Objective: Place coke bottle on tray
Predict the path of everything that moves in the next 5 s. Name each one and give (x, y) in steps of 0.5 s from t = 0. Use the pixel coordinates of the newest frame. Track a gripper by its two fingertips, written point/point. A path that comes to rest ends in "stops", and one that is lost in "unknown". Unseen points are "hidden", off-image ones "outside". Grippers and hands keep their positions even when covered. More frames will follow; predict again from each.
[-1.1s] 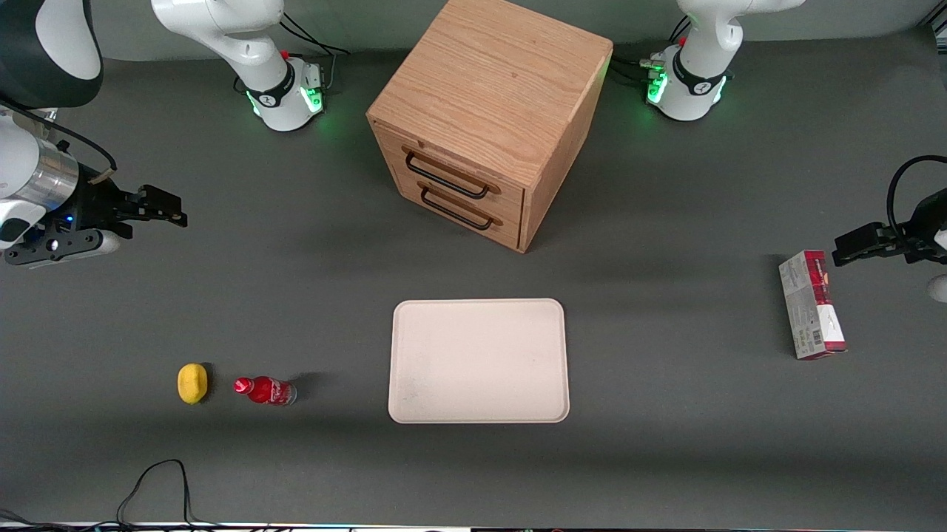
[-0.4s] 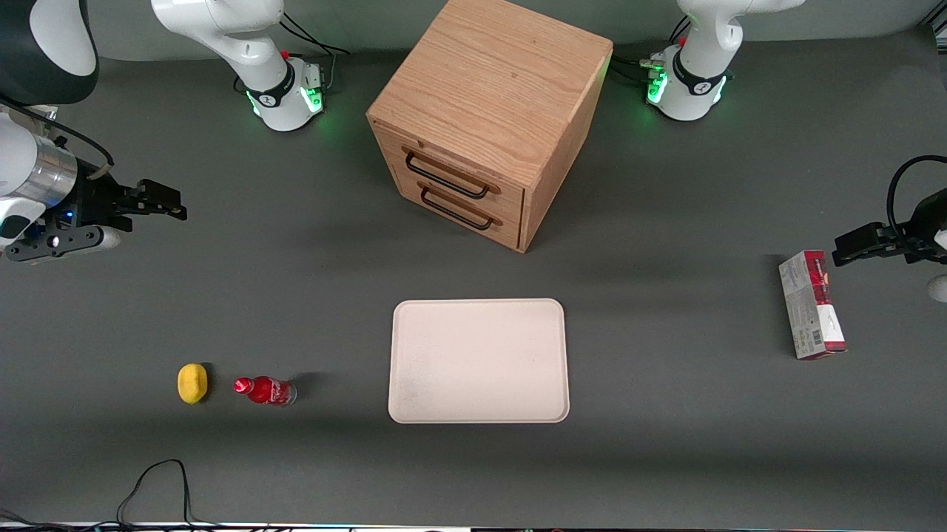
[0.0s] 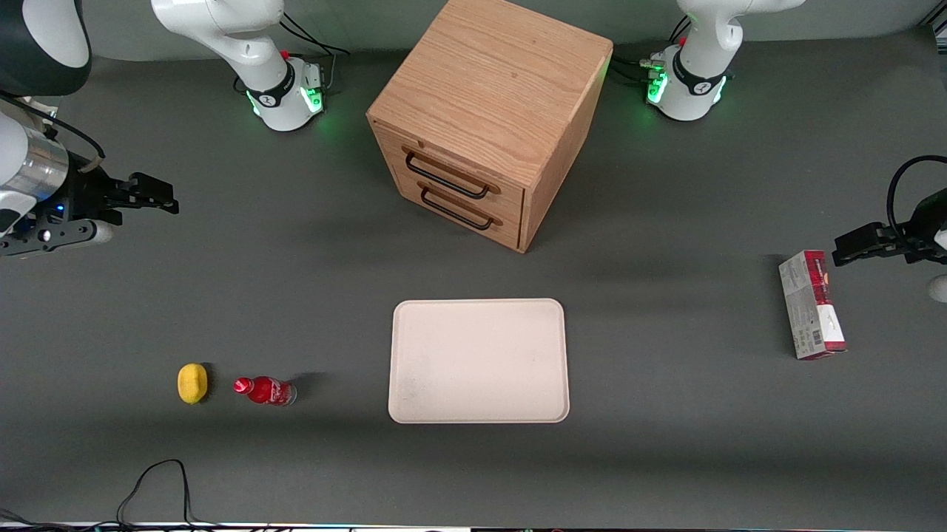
red coke bottle: (266, 390) (266, 390) (266, 390) (266, 390) (266, 390) (266, 390) (266, 390) (266, 390) (264, 387) (257, 379) (210, 331)
gripper: (124, 220)/(176, 209) (118, 280)/(173, 276) (165, 344)/(217, 342) (200, 381)/(248, 379) (227, 399)/(274, 395) (225, 394)/(270, 387) (222, 388)/(265, 381) (223, 388)/(265, 381) (237, 386)/(260, 382) (239, 381)/(254, 378) (176, 323)/(194, 318)

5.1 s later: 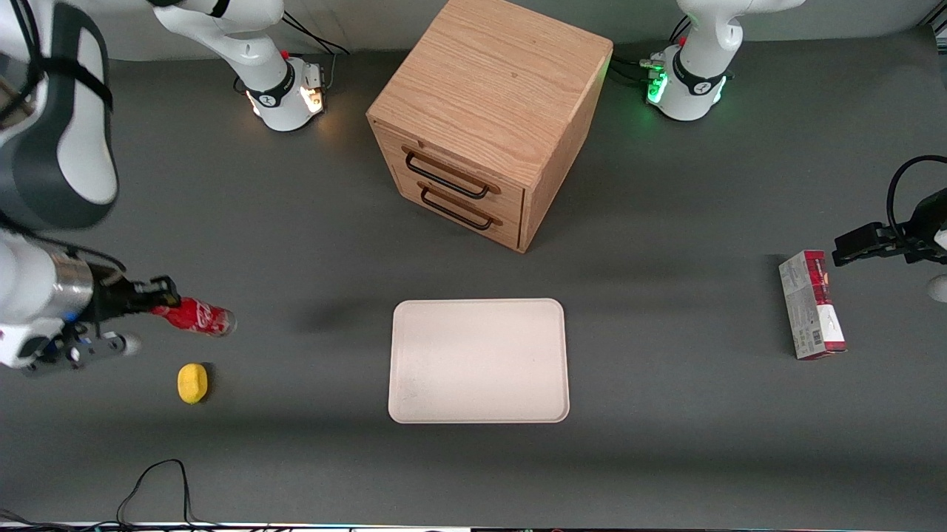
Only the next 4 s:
red coke bottle: (195, 316) (208, 289) (317, 337) (364, 362) (382, 375) (401, 387) (407, 392) stops
gripper: (162, 308)/(180, 303) (171, 273)/(188, 269) (288, 315)/(305, 313) (370, 367)/(385, 368) (378, 370)/(394, 370) (386, 375)/(405, 376) (374, 373)/(420, 376) (315, 363)/(363, 366) (173, 271)/(222, 264)

